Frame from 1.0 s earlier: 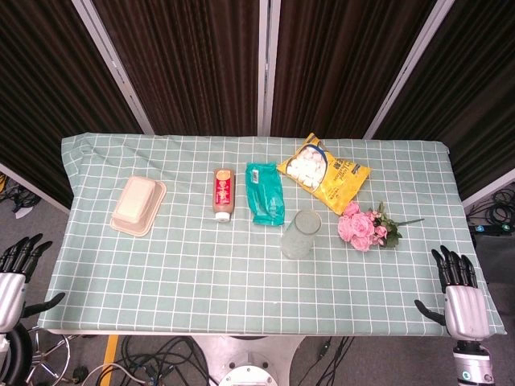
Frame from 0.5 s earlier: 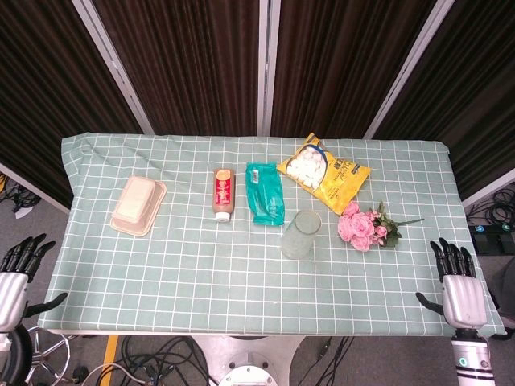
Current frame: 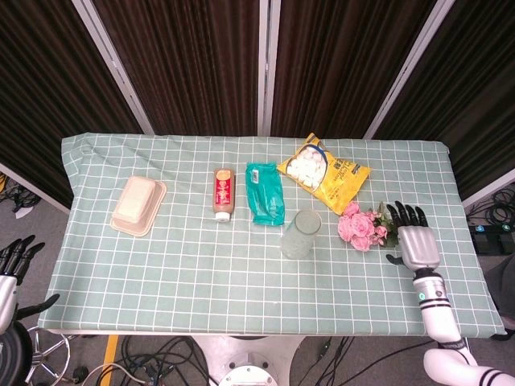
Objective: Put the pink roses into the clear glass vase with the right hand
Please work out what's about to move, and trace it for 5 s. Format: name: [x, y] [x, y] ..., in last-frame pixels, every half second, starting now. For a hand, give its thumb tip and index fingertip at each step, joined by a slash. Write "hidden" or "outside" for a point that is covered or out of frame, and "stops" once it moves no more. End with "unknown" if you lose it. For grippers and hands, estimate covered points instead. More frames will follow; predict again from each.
pink rose bouquet: [372, 226] [372, 226] [373, 233] [381, 216] [393, 168] [378, 177] [359, 186] [334, 195] [313, 198] [307, 196] [307, 196]
left robot hand: [60, 295]/[45, 243] [60, 296]/[48, 244] [61, 296]/[49, 244] [68, 296]/[57, 244] [73, 296]/[64, 244] [71, 297]/[61, 245] [68, 297]/[57, 246] [64, 297]/[52, 245] stops
right robot hand: [386, 256]/[387, 205] [364, 247]/[356, 197] [363, 245]/[358, 214] [371, 229]/[376, 195] [406, 193]/[416, 145] [380, 202]/[390, 158] [360, 209]/[368, 165] [339, 214]/[341, 168] [322, 217]/[330, 161] [342, 229]/[365, 166] [379, 249]/[400, 191]

